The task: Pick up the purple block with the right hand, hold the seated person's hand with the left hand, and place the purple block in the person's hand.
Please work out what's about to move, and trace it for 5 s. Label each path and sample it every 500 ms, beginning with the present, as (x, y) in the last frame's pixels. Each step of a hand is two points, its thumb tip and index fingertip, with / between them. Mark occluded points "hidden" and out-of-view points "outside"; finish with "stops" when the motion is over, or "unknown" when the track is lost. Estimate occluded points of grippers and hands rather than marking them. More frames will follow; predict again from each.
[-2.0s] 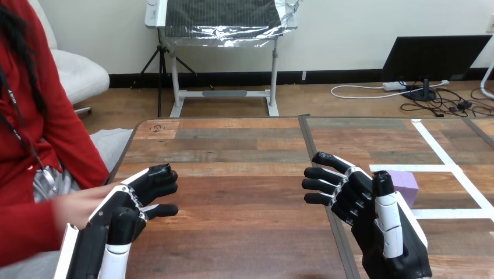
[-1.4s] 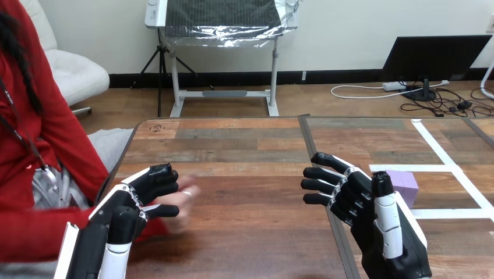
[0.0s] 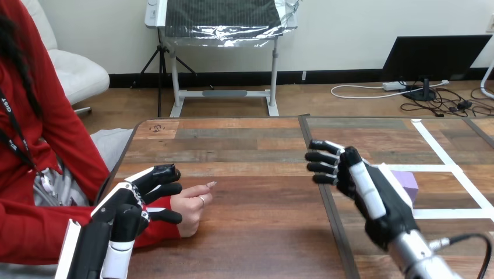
right robot hand: (349, 149)/(310, 144) (342, 136)/(324, 129) (345, 125)/(344, 119) (343, 125)/(354, 117) (351, 126)/(367, 116) (357, 137)/(378, 125) (360, 157)/(383, 149) (359, 163)/(382, 160) (358, 169)/(383, 164) (358, 178)/(383, 168) (359, 193)/(382, 169)

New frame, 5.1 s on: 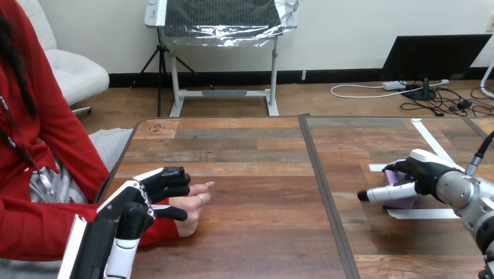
purple block: (399, 190) (399, 190) (399, 190) (398, 190) (397, 191) (397, 193) (396, 195) (395, 197) (394, 196) (392, 193) (385, 188)
left robot hand: (137, 206)/(184, 170) (133, 203)/(183, 168) (130, 202)/(181, 166) (130, 202)/(181, 166) (130, 202)/(182, 167) (130, 201)/(183, 167) (130, 201)/(183, 168) (131, 201)/(184, 169) (133, 202)/(185, 171) (144, 204)/(182, 172) (168, 211)/(171, 171)
right robot hand: (359, 196)/(382, 169) (369, 211)/(383, 169) (377, 217)/(383, 169) (379, 218)/(382, 170) (379, 214)/(382, 172) (380, 209)/(383, 174) (381, 204)/(384, 175) (381, 201)/(385, 175) (380, 201)/(386, 174) (378, 197)/(385, 172) (371, 192)/(378, 167)

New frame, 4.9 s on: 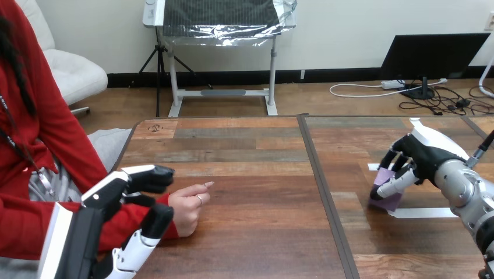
purple block: (387, 190) (380, 182) (372, 175) (364, 165) (360, 155) (358, 147) (357, 138) (355, 135) (353, 131) (354, 125) (355, 123)
left robot hand: (165, 208)/(174, 172) (180, 222)/(161, 165) (183, 234)/(156, 159) (180, 232)/(163, 153) (180, 227)/(172, 150) (179, 234)/(177, 160) (177, 247)/(184, 178) (172, 251)/(183, 184) (165, 254)/(178, 189) (160, 259)/(170, 193) (157, 258)/(167, 194)
right robot hand: (373, 193)/(379, 168) (366, 188)/(372, 161) (357, 181)/(365, 153) (349, 172)/(358, 142) (344, 161)/(354, 131) (343, 153)/(353, 123) (343, 146)/(353, 114) (340, 143)/(349, 109) (338, 140)/(347, 106) (338, 135)/(349, 99) (340, 133)/(350, 96)
person's hand: (213, 183)/(209, 197) (215, 187)/(210, 201) (215, 191)/(211, 204) (215, 193)/(210, 205) (216, 192)/(210, 205) (216, 192)/(211, 204) (216, 192)/(211, 204) (215, 192)/(210, 204) (216, 193)/(211, 204) (217, 193)/(211, 205) (218, 197)/(213, 207)

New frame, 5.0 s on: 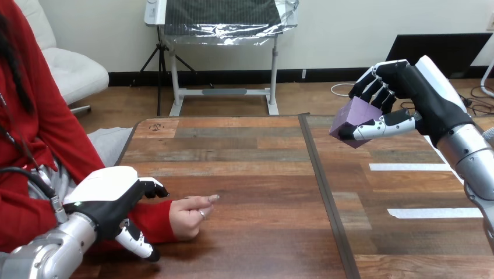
purple block: (355, 123) (357, 123) (357, 123) (357, 123) (357, 123) (356, 124) (354, 124) (352, 126) (349, 129) (345, 132) (342, 138)
left robot hand: (157, 258)/(167, 194) (161, 261)/(169, 197) (163, 265)/(169, 199) (165, 265)/(168, 201) (166, 263)/(168, 202) (167, 260)/(167, 202) (167, 257)/(165, 203) (169, 252)/(165, 199) (171, 242)/(165, 190) (174, 232)/(165, 181) (179, 223)/(168, 172)
right robot hand: (340, 133)/(350, 96) (342, 133)/(353, 96) (342, 134)/(352, 96) (342, 134)/(352, 96) (341, 134)/(352, 96) (340, 134)/(351, 96) (339, 135)/(349, 97) (337, 137)/(347, 98) (334, 140)/(343, 101) (331, 142)/(340, 104) (327, 148)/(336, 110)
person's hand: (218, 197)/(213, 207) (222, 201)/(214, 210) (228, 204)/(218, 213) (233, 207)/(222, 216) (235, 208)/(224, 218) (231, 204)/(222, 215) (228, 199)/(221, 212) (225, 192)/(225, 206) (225, 180)/(236, 195) (225, 169)/(247, 184) (229, 161)/(257, 174)

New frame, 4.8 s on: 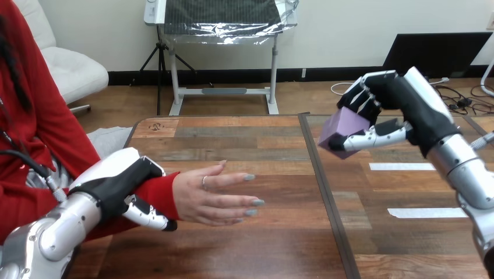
purple block: (343, 133) (339, 144) (332, 152) (323, 154) (309, 146) (296, 135) (290, 128) (288, 125) stops
left robot hand: (175, 227)/(165, 176) (184, 218)/(172, 167) (195, 208)/(183, 159) (207, 198)/(195, 150) (221, 187)/(207, 138) (232, 176)/(215, 128) (238, 171)/(220, 122) (241, 170)/(223, 120) stops
right robot hand: (329, 144)/(338, 106) (325, 155)/(333, 117) (319, 162)/(327, 125) (310, 164)/(317, 127) (297, 159)/(304, 120) (284, 148)/(291, 107) (277, 141)/(284, 100) (275, 139)/(282, 96) stops
person's hand: (225, 162)/(254, 177) (235, 160)/(261, 170) (248, 159)/(276, 163) (261, 153)/(290, 155) (275, 142)/(304, 143) (285, 127)/(313, 127) (285, 118)/(311, 116) (282, 116)/(305, 112) (280, 116)/(301, 114) stops

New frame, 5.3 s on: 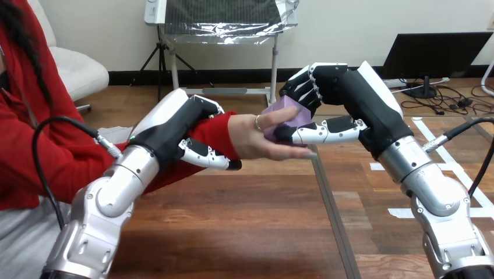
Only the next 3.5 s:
purple block: (286, 121) (286, 117) (285, 118) (280, 130) (266, 151) (239, 180) (208, 183) (178, 185)
left robot hand: (241, 165)/(224, 113) (245, 163)/(229, 111) (259, 161)/(239, 111) (267, 162)/(244, 116) (264, 166)/(244, 125) (259, 168)/(241, 132) (258, 165)/(240, 128) (257, 161)/(240, 124)
right robot hand: (274, 133)/(280, 92) (274, 124)/(279, 86) (275, 110)/(273, 86) (277, 105)/(262, 99) (280, 113)/(255, 116) (288, 123)/(254, 127) stops
person's hand: (278, 109)/(300, 109) (277, 102)/(298, 102) (274, 98)/(294, 100) (268, 107)/(287, 107) (254, 134)/(275, 136) (232, 177)/(253, 181) (201, 180)/(222, 186) (170, 182)/(190, 192)

